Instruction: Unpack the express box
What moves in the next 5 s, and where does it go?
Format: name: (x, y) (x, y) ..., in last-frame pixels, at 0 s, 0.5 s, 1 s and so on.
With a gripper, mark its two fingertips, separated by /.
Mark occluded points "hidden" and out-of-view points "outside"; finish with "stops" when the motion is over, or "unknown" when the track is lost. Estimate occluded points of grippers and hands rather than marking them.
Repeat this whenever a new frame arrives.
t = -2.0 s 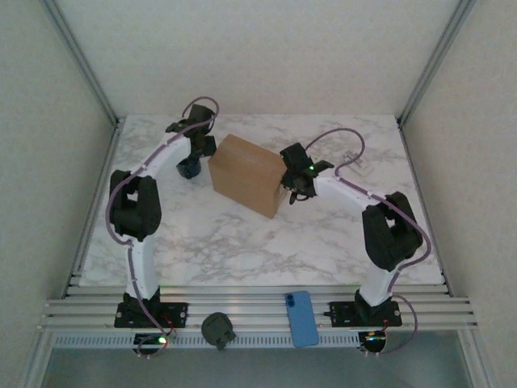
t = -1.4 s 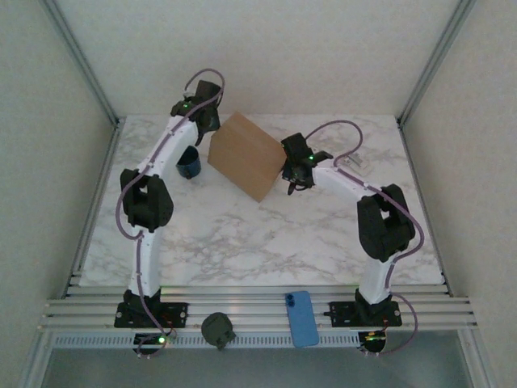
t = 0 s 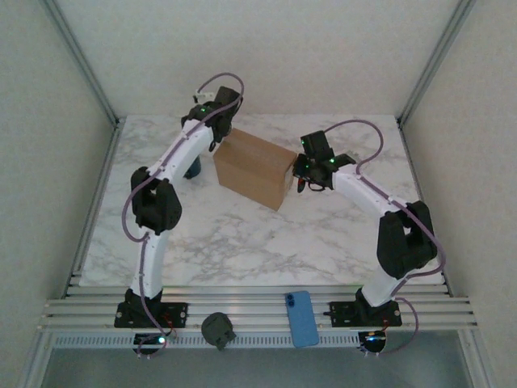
brown cardboard box: (255, 169) (255, 169) (255, 169) (253, 171) (252, 173) (253, 174) (250, 179) stops
orange and black utility knife: (301, 176) (313, 173) (325, 174) (319, 183) (313, 192) (311, 199) (299, 189) (309, 177) (311, 188) (309, 204) (315, 202)
robot's left gripper: (189, 127)/(212, 123) (186, 130)/(208, 128) (213, 132)/(238, 130) (222, 143)/(244, 141) (215, 124)/(239, 121) (223, 140)/(244, 137) (217, 148)/(238, 145) (215, 149)/(236, 147) (214, 150)/(235, 148) (214, 136)/(236, 134) (208, 152)/(231, 152)
robot's right gripper: (299, 170)/(303, 172) (309, 167)/(314, 169) (319, 171)/(323, 173) (305, 185)/(308, 186) (304, 187)/(307, 189) (311, 195)/(315, 197) (293, 182)/(296, 184) (301, 174)/(305, 176) (297, 197)/(300, 199) (300, 204)/(303, 206) (312, 199)/(316, 202)

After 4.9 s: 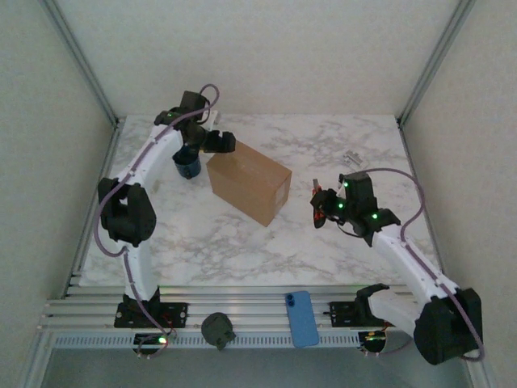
orange and black utility knife: (317, 205) (305, 194) (296, 188) (299, 194) (302, 199) (305, 205) (307, 202) (307, 200) stops
robot's right gripper: (312, 201)/(316, 204) (301, 190)/(305, 192) (291, 184)/(295, 187) (292, 178)/(296, 180) (301, 183)/(305, 184) (299, 201)/(301, 204) (300, 198)/(302, 200) (301, 197)/(303, 200) stops

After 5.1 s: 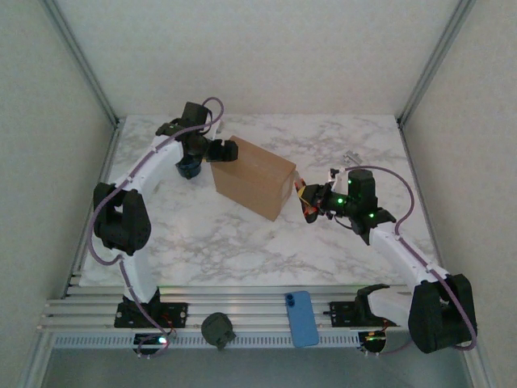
orange and black utility knife: (305, 198) (302, 200) (299, 202) (299, 200) (296, 199) (294, 198) (293, 202) (293, 207) (292, 210) (292, 210) (288, 213)
robot's right gripper: (298, 195)/(300, 197) (295, 196)/(296, 198) (292, 199)/(293, 201) (292, 193)/(294, 195) (290, 191)/(292, 194) (287, 193)/(288, 196) (283, 198)/(285, 201) (284, 206)/(286, 209) (284, 208)/(286, 210) (284, 208)/(285, 211) (280, 210)/(281, 213)

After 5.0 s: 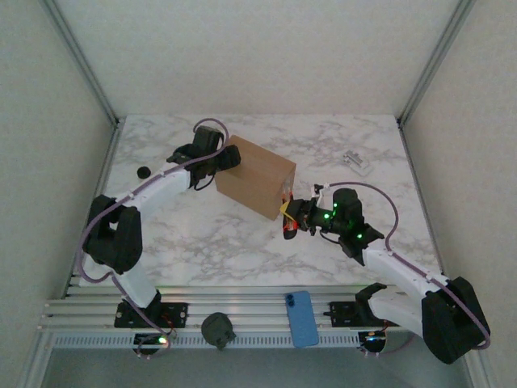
orange and black utility knife: (288, 213) (293, 219) (313, 213) (328, 208) (325, 204) (326, 205) (328, 208) (331, 211) stops
robot's left gripper: (214, 163)/(234, 157) (214, 162)/(234, 156) (216, 161)/(235, 154) (212, 156)/(235, 150) (207, 149)/(232, 142) (203, 154)/(228, 146) (202, 152)/(226, 144) (200, 155)/(225, 147) (198, 158)/(223, 150) (197, 171)/(221, 163) (206, 180)/(228, 170)
robot's right gripper: (280, 210)/(281, 213) (277, 216)/(278, 219) (312, 205)/(315, 207) (322, 209)/(326, 211) (319, 205)/(323, 206) (312, 204)/(316, 206) (317, 205)/(320, 207) (326, 210)/(332, 213) (333, 196)/(349, 201) (295, 143)/(317, 138) (269, 141)/(286, 138)

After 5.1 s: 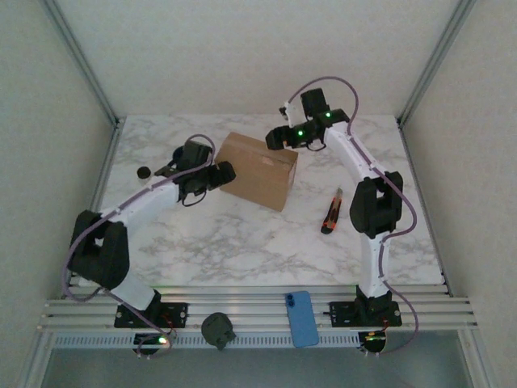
brown cardboard box: (257, 171) (263, 178) stops
robot's left gripper: (209, 183)/(229, 174) (214, 172)/(235, 164) (212, 163)/(235, 154) (228, 174)/(251, 167) (232, 175)/(254, 168) (235, 172)/(257, 165) (237, 176)/(257, 167) (235, 178)/(255, 170) stops
robot's right gripper: (268, 145)/(283, 144) (269, 168)/(285, 170) (268, 161)/(289, 165) (267, 161)/(289, 166) (265, 163)/(287, 168) (265, 159)/(287, 164) (267, 163)/(288, 169) (264, 166)/(286, 170) stops

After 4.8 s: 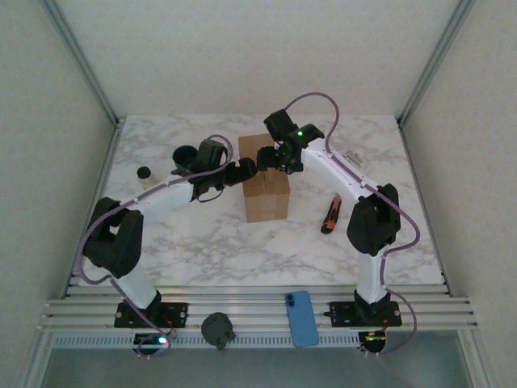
brown cardboard box: (264, 177) (265, 178) (267, 180) (268, 182) (268, 184) (270, 184) (274, 185) (279, 186) (283, 186) (285, 184) (286, 182)
robot's left gripper: (234, 179)/(254, 171) (236, 179)/(255, 171) (237, 180)/(257, 171) (235, 165)/(256, 155) (235, 172)/(256, 163) (237, 173)/(257, 164) (239, 173)/(259, 165) (245, 173)/(265, 164) (247, 173)/(267, 165) stops
robot's right gripper: (264, 167)/(287, 167) (264, 169)/(287, 171) (266, 172)/(288, 174) (267, 177)/(288, 179) (269, 180)/(289, 179) (272, 181)/(291, 178) (276, 180)/(294, 177) (280, 178)/(305, 175) (287, 176)/(303, 172) (292, 173)/(301, 170) (295, 168)/(300, 166)

